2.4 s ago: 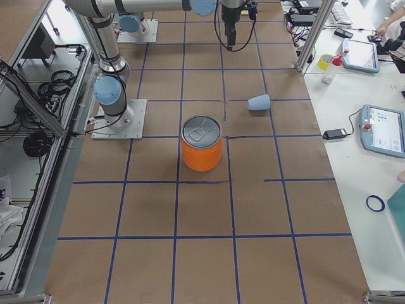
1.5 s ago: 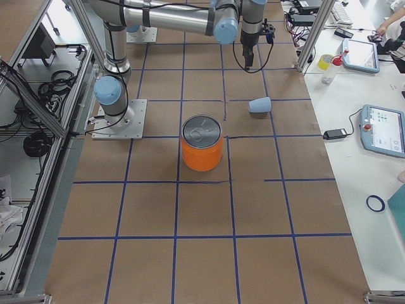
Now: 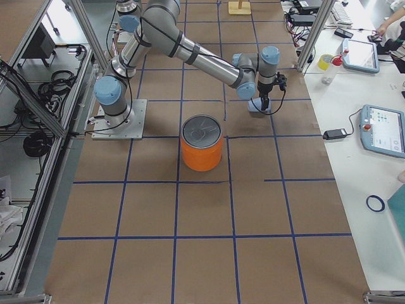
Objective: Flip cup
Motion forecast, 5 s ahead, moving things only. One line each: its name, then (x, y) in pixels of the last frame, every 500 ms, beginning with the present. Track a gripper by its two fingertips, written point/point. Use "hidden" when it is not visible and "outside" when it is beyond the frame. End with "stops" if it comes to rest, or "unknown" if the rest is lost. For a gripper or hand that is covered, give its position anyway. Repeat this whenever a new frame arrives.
light blue cup: (259, 105) (254, 92) (249, 80) (244, 68) (237, 62) (231, 55) (229, 54) (230, 57) stops
robot's right gripper: (261, 98)/(263, 110) (263, 100)/(265, 111) (261, 86)/(264, 95) (242, 60)/(248, 68) (230, 49)/(238, 55) (223, 50)/(234, 52) (224, 53)/(236, 52) (224, 56)/(236, 55) (225, 57)/(236, 57) (225, 52)/(240, 51) (229, 49)/(244, 50)

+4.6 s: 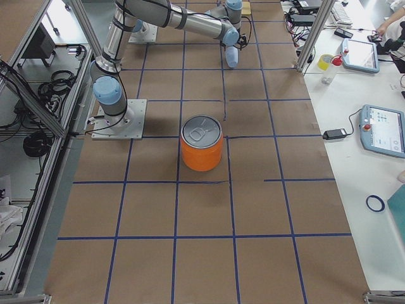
light blue cup: (232, 57) (232, 57) (232, 57) (232, 57) (232, 57) (232, 57) (233, 54) (234, 51) (237, 44) (239, 33) (240, 29)
robot's left gripper: outside outside outside/(221, 3) (229, 20)/(232, 24) (233, 37)/(236, 40) (231, 47)/(235, 50) (231, 53)/(233, 54) (234, 52)/(236, 52) (240, 42)/(240, 42) (243, 30)/(243, 30) (244, 24)/(245, 24)
robot's right gripper: (225, 51)/(240, 50) (229, 47)/(244, 50) (214, 29)/(228, 38) (220, 27)/(228, 39) (229, 33)/(232, 46) (230, 35)/(230, 48) stops

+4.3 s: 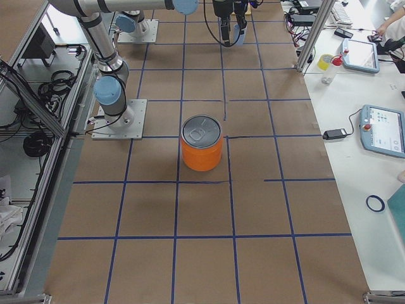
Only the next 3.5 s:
light blue cup: (239, 34) (240, 30) (240, 26) stops
robot's left gripper: (242, 34)/(242, 34) (244, 25)/(245, 25) (243, 25)/(243, 25) (243, 23)/(244, 26) (237, 10)/(241, 17) outside outside outside
robot's right gripper: (228, 32)/(228, 45) (229, 33)/(228, 46) (230, 37)/(230, 44) (232, 41)/(232, 41) (231, 37)/(231, 44) (230, 33)/(230, 46) (229, 35)/(229, 48) (229, 37)/(229, 50)

